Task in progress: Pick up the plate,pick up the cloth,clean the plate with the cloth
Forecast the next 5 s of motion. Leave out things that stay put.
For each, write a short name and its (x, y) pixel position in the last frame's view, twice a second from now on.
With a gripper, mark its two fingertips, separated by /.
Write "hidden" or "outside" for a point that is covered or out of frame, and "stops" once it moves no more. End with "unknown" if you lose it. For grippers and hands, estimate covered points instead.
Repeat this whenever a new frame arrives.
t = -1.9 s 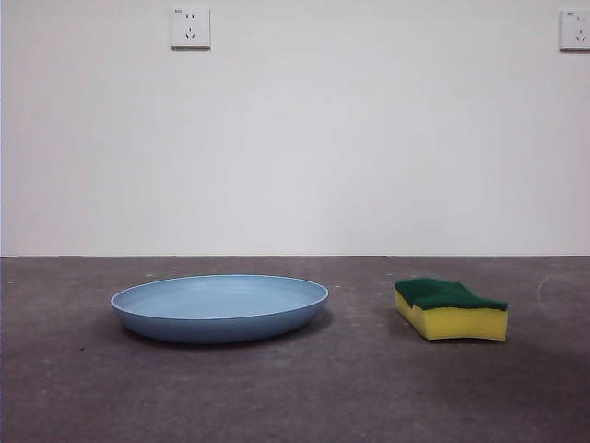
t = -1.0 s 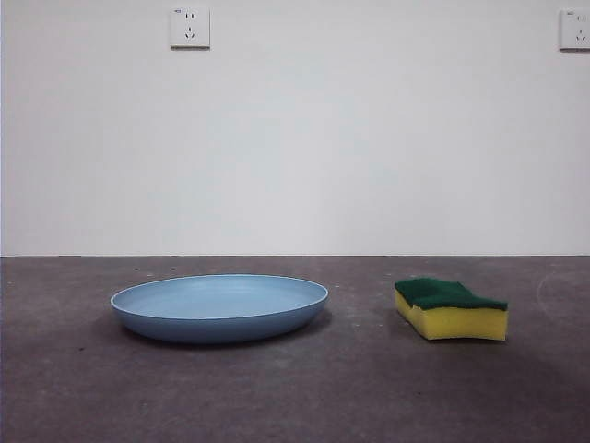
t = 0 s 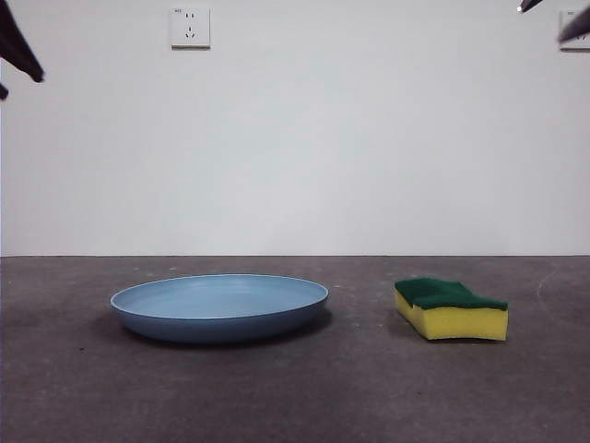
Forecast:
blue plate: (219, 308) (219, 308) (219, 308) (219, 308) (222, 308) (215, 204) (153, 173) (132, 132) (152, 143) (251, 154) (304, 154)
yellow and green sponge: (450, 309) (450, 309) (450, 309) (450, 309) (450, 309) (450, 309) (450, 309) (447, 309) (422, 283) (354, 174) (287, 130)
left gripper: (6, 96)/(41, 79) (28, 139)/(94, 104) (88, 215)/(152, 194) (100, 297)/(163, 285) (136, 309)/(148, 308) (135, 179)/(145, 179) (64, 133)/(75, 132) (34, 96)/(45, 93) (51, 109)/(62, 107) (145, 139)/(155, 138) (196, 142)/(206, 140)
right gripper: (520, 10)/(560, 40) (503, 1)/(578, 61) (509, 8)/(588, 71) (510, 10)/(588, 73) (511, 10)/(588, 74) (448, 91)/(535, 133) (403, 234)/(486, 242) (415, 305)/(474, 298) (417, 271)/(432, 268) (350, 162)/(365, 161) (287, 115)/(302, 116)

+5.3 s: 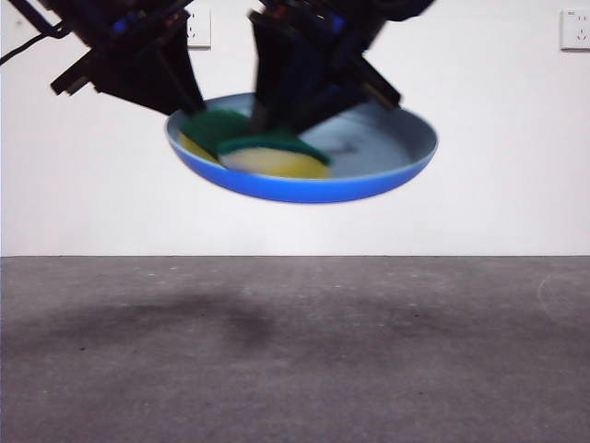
blue plate: (301, 148) (274, 181) (294, 149) (292, 161) (269, 183) (250, 181) (226, 300) (218, 312) stops
yellow and green sponge: (252, 148) (352, 177) (253, 146) (351, 186) (337, 170) (259, 133) (397, 79) (442, 149) (444, 282) (457, 305) (461, 306)
left gripper: (195, 126)/(206, 123) (165, 155)/(176, 152) (185, 126)/(195, 123) (185, 133)/(195, 130) (158, 153)/(168, 150) (154, 153)/(164, 152) (139, 272)/(155, 272) (119, 191)/(176, 190) (88, 74)/(172, 59) (80, 64)/(167, 46) (94, 65)/(142, 58)
right gripper: (256, 131)/(273, 132) (343, 168)/(358, 165) (247, 136)/(264, 135) (339, 180)/(355, 177) (329, 162)/(343, 160) (257, 121)/(271, 120) (388, 68)/(403, 66) (430, 141)/(446, 137) (435, 274)/(450, 270) (415, 302)/(475, 294) (415, 177)/(444, 175)

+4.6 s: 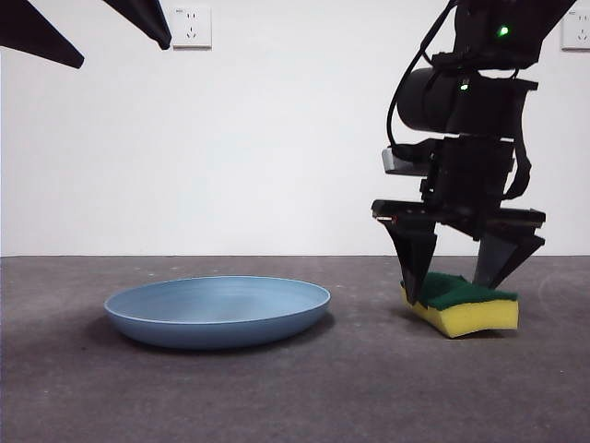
left gripper: (80, 65)/(167, 47) (97, 65)/(138, 60) (82, 86)/(93, 83) (61, 117)/(66, 111) outside outside outside outside outside outside outside
right gripper: (412, 303)/(479, 294) (415, 156)/(438, 155) (448, 126)/(453, 130) (466, 138)/(471, 145) (466, 137)/(470, 144) (465, 137)/(470, 144) (465, 136)/(470, 144) (479, 126)/(484, 134) outside outside outside

